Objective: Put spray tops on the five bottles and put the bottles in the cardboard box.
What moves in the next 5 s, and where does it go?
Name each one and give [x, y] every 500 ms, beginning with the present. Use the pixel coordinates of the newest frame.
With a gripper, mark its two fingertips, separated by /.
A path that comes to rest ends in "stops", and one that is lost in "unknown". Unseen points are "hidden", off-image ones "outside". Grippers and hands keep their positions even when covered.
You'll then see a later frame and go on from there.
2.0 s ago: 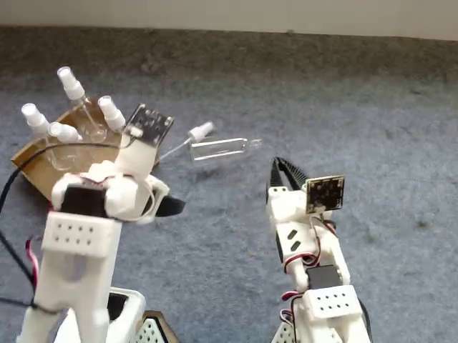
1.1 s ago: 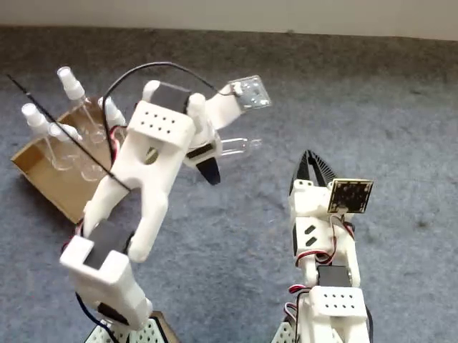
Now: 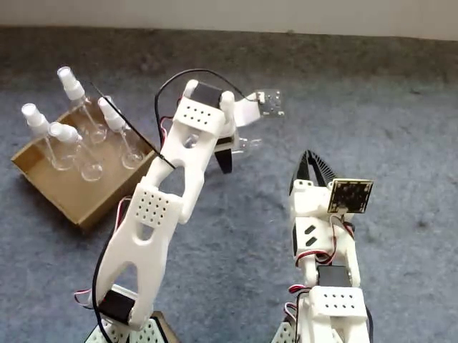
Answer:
clear plastic bottle: [224, 149] [225, 153] [226, 156] [226, 154] [223, 150] [210, 184] [210, 189] [209, 194] [208, 194] [208, 192] [211, 169]
left gripper: [219, 136]/[228, 174] [222, 142]/[225, 182] [222, 145]/[225, 183] [219, 145]/[229, 179] [213, 144]/[228, 176] [200, 171]/[216, 207] [201, 177]/[218, 212] [203, 178]/[219, 213] [207, 178]/[220, 210] [210, 179]/[219, 212] [212, 155]/[226, 186]

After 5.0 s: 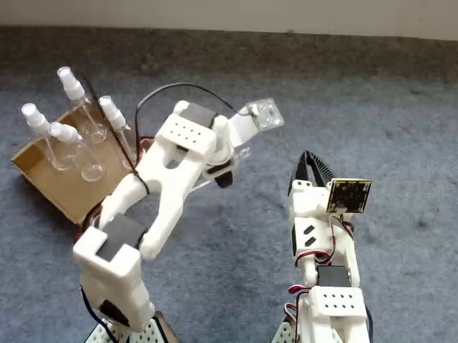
clear plastic bottle: [211, 170] [205, 159] [190, 166] [166, 192] [153, 195] [144, 187] [133, 183] [121, 180] [108, 177] [105, 176] [105, 175]
left gripper: [213, 156]/[226, 187] [202, 141]/[229, 172] [184, 146]/[219, 176] [156, 180]/[196, 207] [141, 186]/[184, 205] [131, 178]/[177, 189] [118, 175]/[165, 181] [103, 174]/[150, 176] [88, 173]/[136, 171] [84, 172]/[131, 169] [83, 171]/[131, 168]
right gripper: [304, 151]/[307, 150] [303, 151]/[306, 150] [296, 151]/[299, 151] [278, 154]/[281, 153] [269, 163]/[272, 161] [265, 174]/[268, 172] [247, 169]/[254, 165] [225, 159]/[236, 152] [202, 148]/[219, 139] [197, 145]/[214, 135] [197, 144]/[214, 134]

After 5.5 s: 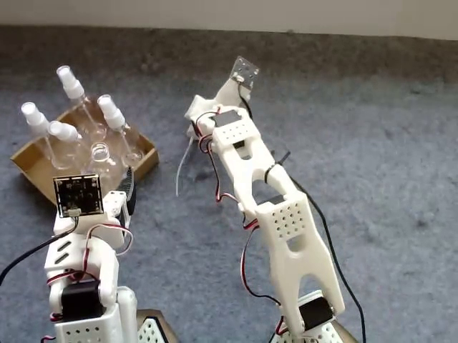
clear plastic bottle: [104, 174] [104, 174] [105, 174] [105, 174] [105, 174] [105, 174] [116, 177] [144, 185] [172, 193] [179, 199] [179, 203]
white spray top with tube: [190, 143] [205, 152] [208, 158] [208, 158] [212, 158] [217, 158] [223, 142] [229, 100] [234, 58] [301, 70] [361, 100]
left gripper: [83, 170]/[130, 166] [83, 170]/[130, 166] [84, 170]/[131, 166] [84, 170]/[131, 166] [84, 170]/[131, 166] [84, 170]/[131, 166] [96, 172]/[143, 171] [126, 179]/[173, 183] [156, 185]/[202, 194] [162, 189]/[209, 202] [162, 192]/[209, 207]
right gripper: [198, 142]/[213, 133] [202, 143]/[216, 139] [203, 138]/[222, 136] [200, 141]/[220, 136] [204, 144]/[223, 140] [208, 147]/[225, 144] [212, 133]/[229, 130] [215, 92]/[237, 88] [218, 51]/[245, 47] [281, 63]/[318, 56] [339, 93]/[384, 84]

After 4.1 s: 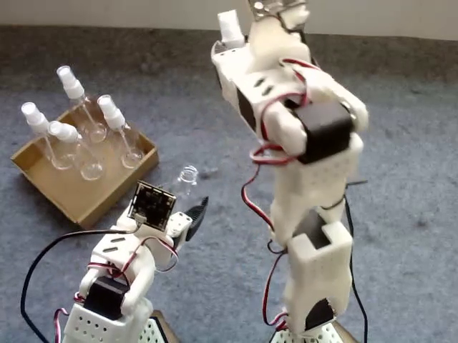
clear plastic bottle: [177, 194] [179, 200] [178, 202] [191, 200] [230, 200] [258, 223] [266, 242] stops
white spray top with tube: [235, 50] [317, 75] [356, 109] [333, 135] [312, 132] [317, 136] [339, 145] [331, 166] [308, 175] stops
left gripper: [162, 186]/[208, 197] [163, 190]/[209, 204] [162, 192]/[208, 206] [177, 186]/[223, 204] [222, 179]/[262, 206] [258, 199]/[291, 234] [269, 218]/[297, 254] stops
right gripper: [219, 43]/[247, 39] [296, 68]/[336, 61] [335, 103]/[377, 94] [315, 131]/[349, 123] [296, 127]/[326, 120] [301, 128]/[333, 122] [323, 134]/[360, 133] [314, 157]/[355, 155] [291, 167]/[328, 161] [290, 163]/[328, 155] [291, 163]/[329, 154]

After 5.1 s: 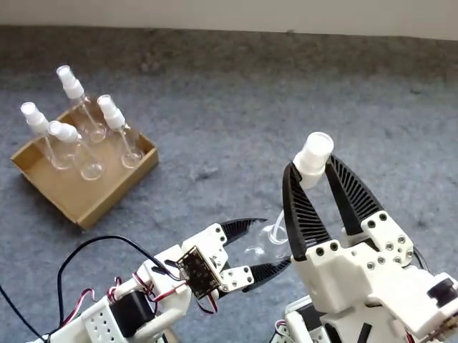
clear plastic bottle: [265, 243] [265, 243] [265, 243] [265, 243] [264, 242] [259, 233] [253, 224] [253, 224] [251, 223] [248, 225] [247, 225]
white spray top with tube: [306, 172] [311, 174] [316, 176] [321, 179] [308, 170] [292, 164] [280, 182] [264, 202] [259, 204] [272, 203] [274, 201]
left gripper: [268, 219]/[295, 256] [268, 219]/[295, 256] [268, 219]/[295, 256] [268, 219]/[295, 256] [267, 219]/[294, 255] [260, 211]/[287, 247] [253, 201]/[279, 237] stops
right gripper: [291, 163]/[329, 154] [295, 166]/[335, 158] [299, 170]/[341, 162] [303, 173]/[347, 166] [291, 162]/[331, 154] [277, 155]/[311, 147] [268, 176]/[298, 167] [251, 197]/[280, 185] [245, 201]/[275, 189] [258, 194]/[296, 185] [263, 192]/[319, 173]

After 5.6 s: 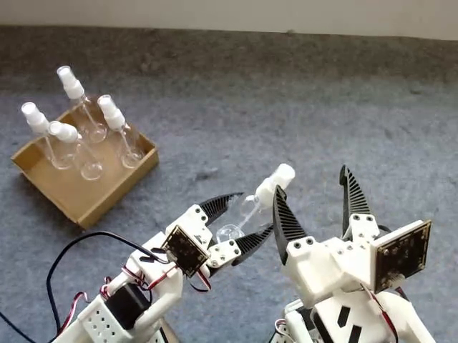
clear plastic bottle: [240, 218] [238, 207] [225, 189] [194, 167] [194, 154] [219, 126] [232, 119] [231, 125] [236, 129] [245, 133] [255, 139]
white spray top with tube: [267, 193] [259, 181] [238, 161] [198, 137] [197, 120] [226, 87] [234, 82] [229, 92] [232, 100] [243, 105] [225, 134]
left gripper: [245, 192]/[276, 224] [238, 179]/[271, 209] [218, 163]/[258, 187] [181, 137]/[229, 155] [180, 125]/[228, 142] [202, 102]/[252, 119] [213, 104]/[261, 115] [211, 110]/[260, 119] [216, 113]/[265, 124] [226, 118]/[276, 131] [229, 123]/[278, 135]
right gripper: [278, 185]/[344, 165] [281, 185]/[333, 169] [289, 183]/[304, 179] [267, 190]/[278, 187] [221, 198]/[231, 193] [210, 190]/[220, 184] [206, 178]/[219, 170] [221, 169]/[234, 162] [229, 166]/[242, 159] [216, 173]/[230, 165] [247, 160]/[262, 154]

